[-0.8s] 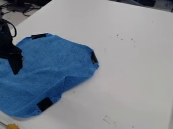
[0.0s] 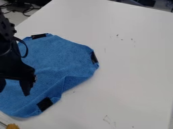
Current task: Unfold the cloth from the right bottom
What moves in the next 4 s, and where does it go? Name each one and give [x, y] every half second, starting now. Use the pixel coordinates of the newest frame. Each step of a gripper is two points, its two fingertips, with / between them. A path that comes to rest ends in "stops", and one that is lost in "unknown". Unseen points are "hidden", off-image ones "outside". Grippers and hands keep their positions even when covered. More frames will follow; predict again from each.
blue cloth: [43, 73] [43, 73] [43, 72] [43, 72] [42, 73] [42, 76] [45, 83] [47, 87] [48, 88]
black robot gripper: [0, 92]/[27, 96] [11, 96]/[34, 99] [22, 100]/[42, 102] [33, 104]/[50, 106] [37, 107]/[48, 106] [40, 114]/[48, 112] [45, 125]/[58, 124] [45, 128]/[70, 128] [44, 128]/[75, 128]

